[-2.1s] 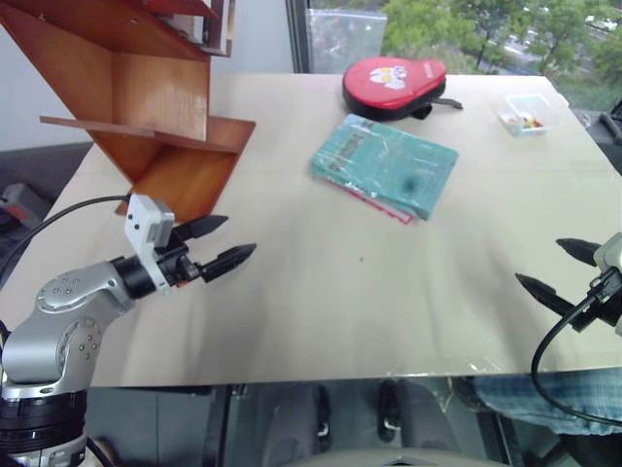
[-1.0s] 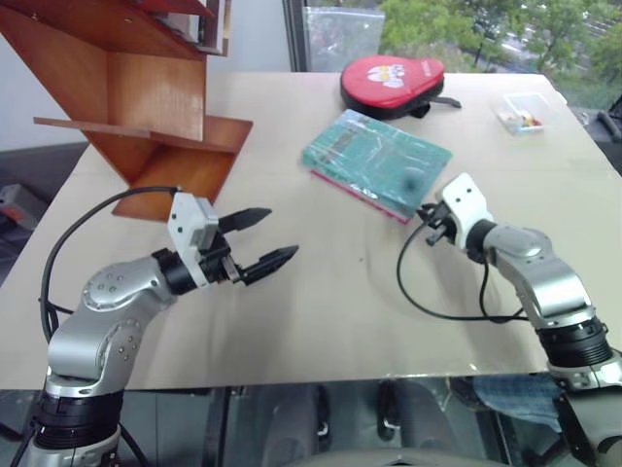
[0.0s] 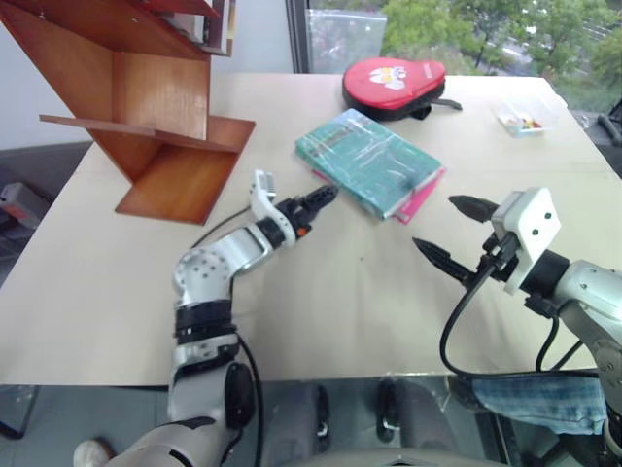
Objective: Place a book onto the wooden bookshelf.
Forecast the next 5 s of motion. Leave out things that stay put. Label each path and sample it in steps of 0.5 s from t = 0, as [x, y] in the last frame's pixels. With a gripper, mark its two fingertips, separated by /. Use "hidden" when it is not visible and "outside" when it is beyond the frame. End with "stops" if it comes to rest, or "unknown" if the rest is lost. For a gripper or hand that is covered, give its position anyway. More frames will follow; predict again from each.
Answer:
teal book: [368, 161] [368, 161] [366, 163] [362, 171] [357, 175] [352, 179] [348, 184] [343, 190] [342, 189] [335, 162] [326, 41]
pink book: [378, 170] [378, 170] [375, 173] [370, 181] [366, 185] [362, 189] stops
left gripper: [337, 188]/[328, 197] [357, 167]/[348, 183] [346, 178]/[341, 188] [339, 184]/[335, 194] [333, 188]/[329, 199] [327, 192]/[324, 203] [323, 194]/[319, 210] [320, 195]/[315, 220] [332, 196]/[327, 219] [313, 177]/[312, 187] [264, 58]/[274, 76]
right gripper: [448, 198]/[412, 238] [465, 183]/[420, 223] [462, 184]/[417, 223] [460, 185]/[416, 225] [457, 186]/[414, 225] [455, 188]/[412, 226] [454, 188]/[411, 227] [452, 189]/[410, 227] [450, 188]/[409, 228] [458, 187]/[416, 228] [493, 171]/[452, 222]

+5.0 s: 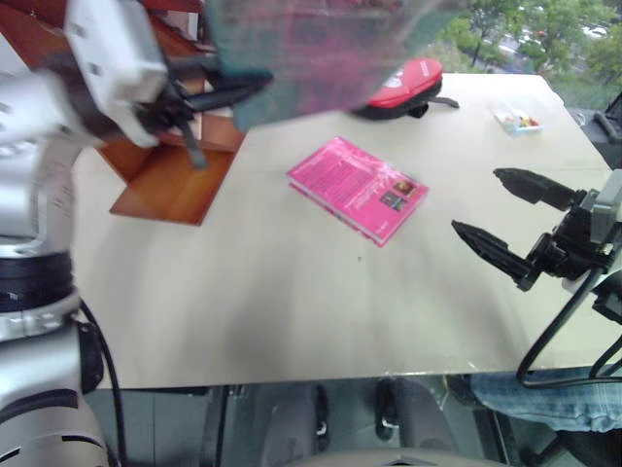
teal book: [326, 41] [196, 66] [162, 77] [144, 92] [130, 106] [117, 121] [119, 120] [113, 113] [98, 117] [106, 113] [101, 110]
pink book: [362, 189] [362, 189] [346, 188] [348, 188] [351, 188] [354, 189] [355, 189] [357, 190] stops
wooden bookshelf: [146, 97] [146, 97] [128, 101] [130, 100] [131, 99] [133, 98] [135, 98] [140, 97] [127, 96] [133, 94] [133, 94]
left gripper: [264, 58]/[274, 76] [136, 60]/[142, 84] [102, 66]/[107, 91] [72, 66]/[85, 99] [47, 61]/[72, 104] [22, 55]/[58, 109] [198, 135]/[209, 151] [277, 101]/[282, 101] [255, 122]/[260, 122] [272, 143]/[295, 153] [220, 109]/[268, 131]
right gripper: [493, 171]/[452, 222] [468, 137]/[434, 207] [444, 135]/[411, 206] [433, 133]/[405, 203] [419, 133]/[394, 204] [404, 133]/[384, 204] [412, 134]/[389, 204] [437, 132]/[406, 204] [441, 140]/[408, 209] [442, 170]/[413, 231] [446, 188]/[418, 244]

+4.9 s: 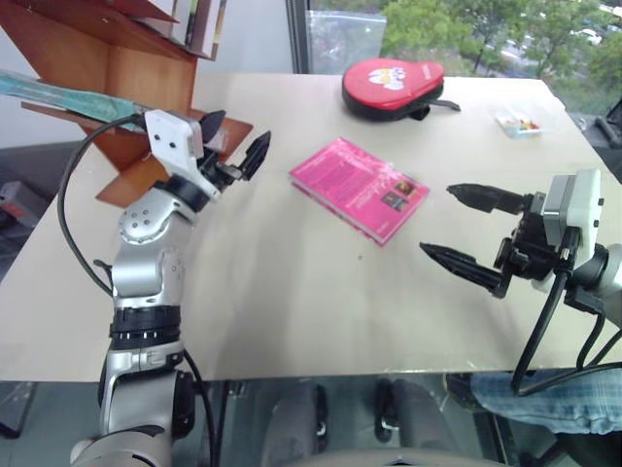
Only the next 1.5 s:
left gripper: [224, 111]/[270, 131] [204, 100]/[258, 127] [246, 139]/[288, 169] [245, 223]/[274, 252]
right gripper: [446, 189]/[419, 244] [444, 187]/[417, 242] [443, 187]/[415, 243] [449, 169]/[418, 230]

